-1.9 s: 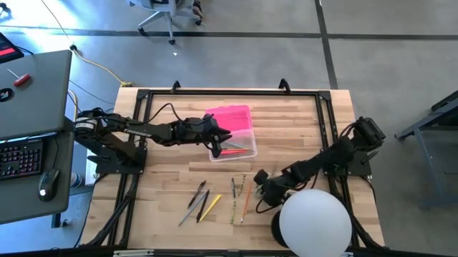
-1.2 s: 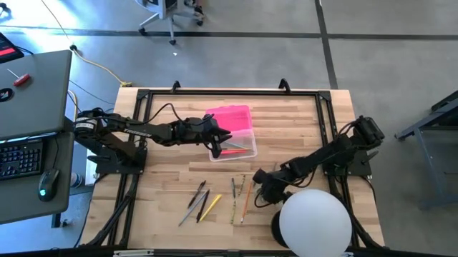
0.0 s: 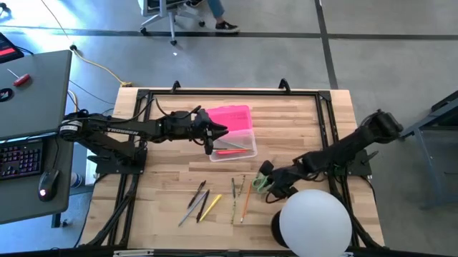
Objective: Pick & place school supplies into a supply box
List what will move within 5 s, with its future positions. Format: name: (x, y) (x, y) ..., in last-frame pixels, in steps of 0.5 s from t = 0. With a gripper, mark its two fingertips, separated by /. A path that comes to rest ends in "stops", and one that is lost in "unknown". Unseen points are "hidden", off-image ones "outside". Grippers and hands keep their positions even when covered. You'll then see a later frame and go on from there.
green scissors: (264, 178) (262, 175) (260, 173) (248, 161) (229, 143) (231, 145) stops
robot's left gripper: (228, 128)/(229, 132) (228, 128)/(229, 132) (227, 129)/(228, 133) (228, 128)/(229, 133) (228, 127)/(229, 131) (228, 127)/(229, 131) (228, 131)/(229, 135) (220, 129)/(221, 134) stops
robot's right gripper: (267, 190)/(264, 188) (260, 189)/(258, 187) (259, 190)/(259, 189) (240, 166)/(240, 166) (219, 145)/(219, 145) (220, 146)/(220, 145) (223, 148)/(223, 143) (242, 176)/(239, 171) (255, 189)/(252, 186) (260, 191)/(257, 188) (259, 187)/(256, 185)

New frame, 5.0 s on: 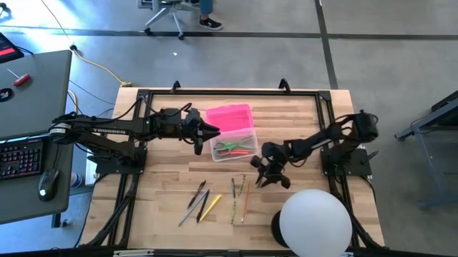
dark gray crayon: (260, 179) (258, 180) (254, 177) (235, 149) (232, 144) (234, 142) hidden hidden hidden hidden hidden
robot's left gripper: (219, 129)/(220, 133) (219, 130)/(220, 134) (219, 129)/(220, 133) (219, 127)/(220, 131) (219, 128)/(220, 132) (217, 139)/(218, 143) (203, 165)/(204, 169) (197, 185)/(200, 188) (200, 187)/(203, 191) stops
robot's right gripper: (260, 188)/(256, 185) (257, 189)/(256, 187) (251, 185)/(251, 185) (229, 149)/(229, 149) (228, 143)/(228, 142) (229, 141)/(229, 140) (230, 139)/(230, 135) stops

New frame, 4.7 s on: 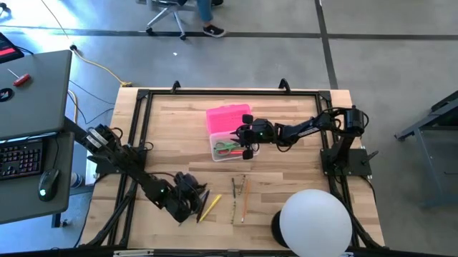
black grip pen: (197, 195) (198, 194) (198, 193) (200, 188) (204, 182) (210, 173) (218, 159) (225, 144) (229, 136) stops
robot's left gripper: (203, 187)/(205, 190) (200, 187)/(202, 190) (199, 182)/(202, 185) (201, 175)/(204, 178) (205, 175)/(206, 176) (221, 164)/(222, 164) (237, 141)/(239, 143) (240, 138)/(243, 143) (234, 121)/(237, 127) (230, 122)/(233, 128) (230, 121)/(233, 127)
robot's right gripper: (230, 139)/(230, 135) (230, 139)/(230, 136) (230, 139)/(230, 136) (230, 141)/(230, 137) (229, 141)/(229, 137) (239, 134)/(239, 130) (257, 137)/(257, 132) (256, 145)/(256, 141) (252, 195)/(249, 191) (248, 202)/(244, 199) (247, 203)/(243, 201)

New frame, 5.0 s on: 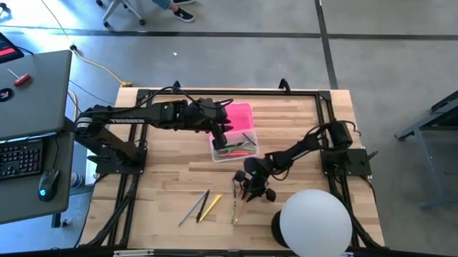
orange pencil: (244, 202) (243, 202) (243, 194) (239, 153) (236, 145) (236, 148) stops
yellow-green crayon: (233, 212) (231, 211) (228, 210) (223, 209) stops
robot's left gripper: (230, 121)/(233, 127) (229, 122)/(231, 128) (229, 128)/(231, 134) (226, 137)/(227, 143) (225, 138)/(227, 144) (222, 139)/(223, 146) (201, 163)/(204, 170) (186, 188)/(189, 193) (195, 201)/(197, 206) (195, 200)/(198, 206) (197, 196)/(199, 201)
robot's right gripper: (247, 203)/(243, 201) (246, 203)/(246, 203) (243, 200)/(243, 200) (237, 148)/(237, 148) (236, 147)/(236, 146) (235, 147)/(234, 143) stops

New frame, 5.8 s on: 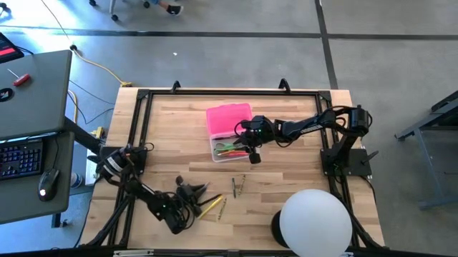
light blue pen: (195, 199) (210, 176) (225, 152) (232, 144) stops
yellow-green crayon: (223, 208) (223, 208) (223, 208) (223, 208) (223, 208) (223, 208) (223, 208) (223, 210) (233, 219) (239, 224) (244, 228)
robot's left gripper: (201, 183)/(203, 186) (207, 175)/(210, 177) (234, 150)/(235, 154) (241, 138)/(243, 143) (242, 132)/(245, 141) (223, 151)/(226, 160) (209, 188)/(212, 196) (210, 192)/(214, 199) (210, 188)/(214, 195) (213, 198)/(217, 206) (213, 194)/(217, 201)
robot's right gripper: (234, 150)/(233, 146) (241, 168)/(239, 164) (249, 187)/(246, 183) (257, 193)/(254, 189) (257, 193)/(254, 189) (255, 186)/(252, 182) (253, 184)/(251, 180) (253, 184)/(250, 180) (250, 184)/(248, 180) (250, 184)/(248, 180) (255, 204)/(250, 200)

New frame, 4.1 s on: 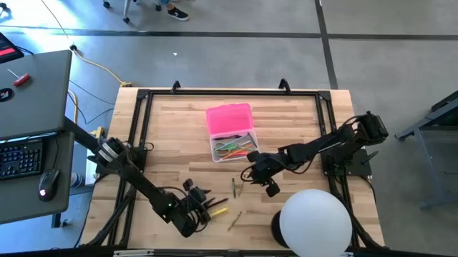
slim black pen: (213, 204) (213, 200) (213, 196) (214, 185) (219, 178) (228, 168) (236, 155) (240, 144) stops
yellow-green crayon: (235, 221) (240, 224) (245, 228) (249, 231) (249, 231) (249, 232) (250, 233) (253, 236) stops
dark green crayon: (233, 188) (233, 188) (233, 188) (233, 188) (233, 188) (240, 208) (248, 229) stops
olive crayon: (242, 186) (242, 186) (242, 186) (242, 186) (242, 186) (254, 200) (265, 215) (260, 215) (258, 213) stops
robot's left gripper: (211, 190)/(215, 198) (214, 198)/(217, 205) (213, 191)/(217, 199) (212, 176)/(215, 180) (214, 177)/(215, 178) (232, 192)/(233, 194) (239, 154)/(240, 156) (235, 135)/(237, 138) (235, 125)/(239, 131) (229, 108)/(234, 114) (230, 112)/(234, 118)
robot's right gripper: (250, 184)/(248, 180) (250, 184)/(248, 180) (257, 209)/(252, 205) (253, 207)/(249, 203) (255, 209)/(251, 205) (258, 215)/(254, 211) (267, 221)/(263, 217) (264, 215)/(260, 212) (268, 216)/(263, 214) (262, 216)/(257, 215) (260, 212)/(255, 211)

